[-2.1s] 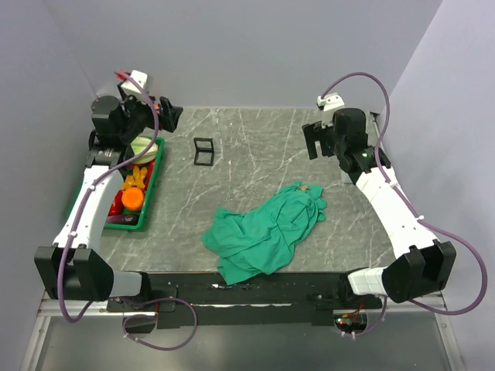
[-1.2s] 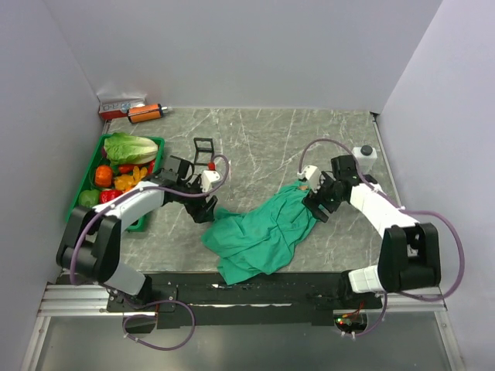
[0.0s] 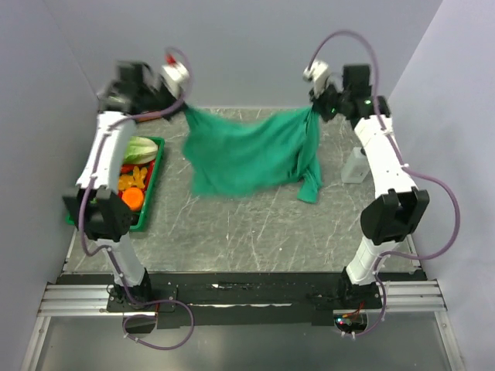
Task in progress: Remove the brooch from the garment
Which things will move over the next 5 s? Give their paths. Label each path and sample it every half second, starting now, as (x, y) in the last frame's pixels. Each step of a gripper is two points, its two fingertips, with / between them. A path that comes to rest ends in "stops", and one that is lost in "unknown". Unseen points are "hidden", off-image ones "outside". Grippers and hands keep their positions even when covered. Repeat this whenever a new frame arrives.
green t-shirt: (254, 150) (244, 143) (250, 204) (251, 207) (251, 207) (251, 207) (251, 207) (251, 207) (251, 207) (251, 207) (249, 200)
robot's left gripper: (191, 110)/(191, 110) (170, 141)/(170, 141) (163, 162)/(173, 174) (171, 175)/(182, 184) (173, 174)/(185, 182) (178, 175)/(190, 182) (183, 169)/(194, 174) (179, 171)/(190, 178) (178, 175)/(189, 182) (177, 176)/(189, 182) (182, 175)/(193, 181)
robot's right gripper: (313, 110)/(313, 110) (315, 164)/(315, 164) (302, 182)/(308, 171) (288, 159)/(298, 152) (282, 166)/(292, 162) (281, 163)/(281, 163) (287, 117)/(300, 112) (284, 163)/(294, 165) (282, 164)/(290, 166) (280, 165)/(280, 165) (279, 114)/(279, 114)

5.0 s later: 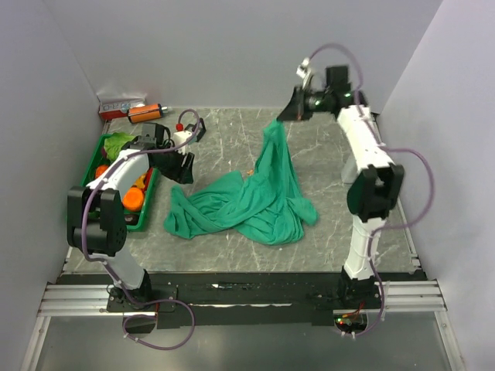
green t-shirt: (249, 201) (251, 188) (247, 196) (248, 196) (248, 195) (249, 172) (249, 138) (245, 159) (247, 194) stops
gold-orange brooch: (251, 172) hidden hidden hidden hidden hidden hidden hidden (285, 206) stops
robot's left gripper: (182, 175)/(193, 181) (185, 182)/(195, 187) (178, 199)/(186, 208) (174, 194)/(180, 201) (172, 197)/(177, 203) (175, 149)/(175, 149) (144, 73)/(144, 73) (139, 165)/(139, 165) (144, 213)/(149, 225) (221, 182)/(226, 191) (261, 197)/(265, 203)
robot's right gripper: (277, 120)/(277, 120) (307, 112)/(307, 112) (313, 140)/(313, 140) (313, 138)/(313, 138) (313, 131)/(313, 131) (320, 96)/(320, 96) (365, 47)/(365, 47) (350, 154)/(350, 154) (350, 217)/(364, 200) (305, 173)/(310, 170) (292, 162)/(296, 161)

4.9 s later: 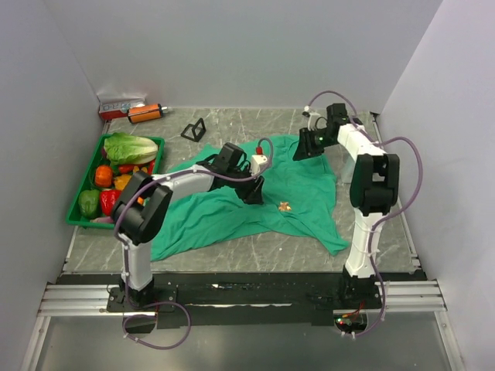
gold-orange brooch: (285, 206) (285, 206) (285, 207) hidden (282, 218) (282, 218) (282, 218) (279, 217) (279, 217) (280, 217) (282, 215)
robot's left gripper: (258, 196)/(263, 203) (272, 204)/(275, 210) (271, 229)/(271, 229) (261, 252)/(262, 260) (254, 198)/(259, 206) (254, 194)/(259, 200) (245, 198)/(249, 203) (233, 199)/(238, 205) (239, 185)/(243, 191) (274, 207)/(275, 209) (280, 214)/(282, 217)
robot's right gripper: (294, 160)/(297, 159) (288, 165)/(292, 165) (283, 166)/(287, 166) (281, 163)/(285, 163) (293, 176)/(300, 172) (297, 185)/(304, 181) (304, 180)/(312, 175) (311, 177)/(320, 171) (299, 185)/(308, 180) (297, 217)/(305, 213) (295, 214)/(304, 211)

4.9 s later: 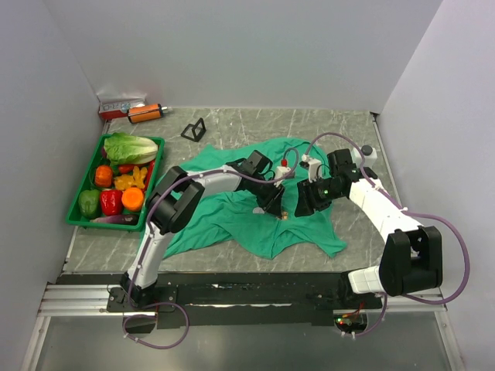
robot's left gripper: (280, 214)/(281, 217) (281, 212)/(283, 214) (281, 209)/(284, 212) (284, 212)/(285, 214) (285, 212)/(286, 213) (284, 211)/(284, 211) (274, 209)/(274, 209) (266, 217)/(266, 217) (264, 217)/(264, 217) (266, 210)/(268, 212) (272, 208)/(275, 210)
robot's right gripper: (295, 214)/(304, 211) (295, 214)/(304, 211) (296, 214)/(304, 210) (296, 214)/(304, 211) (296, 215)/(304, 212) (295, 215)/(304, 212) (290, 215)/(296, 214) (285, 216)/(291, 217) (281, 214)/(286, 215) (279, 215)/(279, 215) (279, 211)/(279, 211)

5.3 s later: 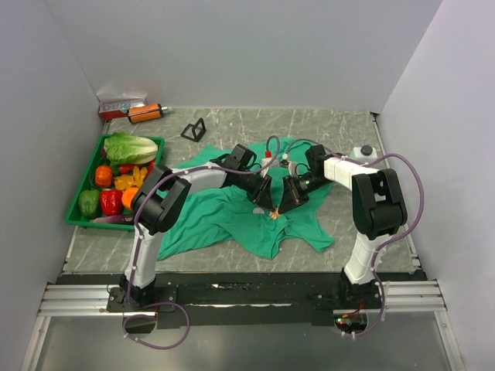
gold-orange brooch: (275, 214) (273, 214) (269, 213) (268, 215) (268, 216) (267, 216) (265, 215) (264, 213) (263, 213) (265, 213) (268, 214)
robot's left gripper: (274, 210)/(275, 211) (277, 211)/(277, 211) (270, 209)/(270, 209) stops
robot's right gripper: (279, 212)/(279, 212) (279, 213)/(280, 213) (284, 215)/(289, 214) (286, 216)/(291, 216) (274, 205)/(280, 200) (269, 213)/(274, 207) (268, 216)/(272, 211) (267, 214)/(270, 210) (266, 213)/(268, 211) (268, 216)/(269, 214) (272, 193)/(276, 188)

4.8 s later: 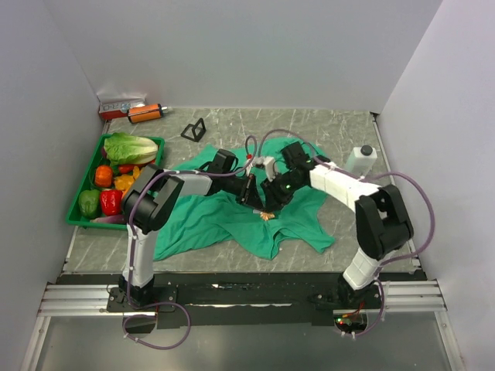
gold-orange brooch: (268, 214) (268, 209) (258, 188) (236, 151) (232, 136) (234, 130) (232, 122) (232, 122) (233, 126) (236, 135) (234, 154)
robot's left gripper: (266, 210)/(266, 210) (267, 206)/(267, 206) (264, 185)/(264, 185) (235, 149)/(235, 149) (227, 132)/(227, 132) (227, 127)/(227, 127) (226, 119)/(226, 119) (226, 118)/(226, 118) (227, 124)/(227, 124) (231, 134)/(231, 134) (232, 146)/(232, 146)
robot's right gripper: (267, 211)/(270, 206) (275, 201)/(279, 195) (280, 219)/(284, 214) (275, 185)/(279, 178) (250, 148)/(254, 145) (232, 142)/(234, 141) (228, 150)/(229, 148) (229, 149)/(230, 146) (229, 146)/(230, 143) (229, 144)/(230, 141) (229, 149)/(230, 146)

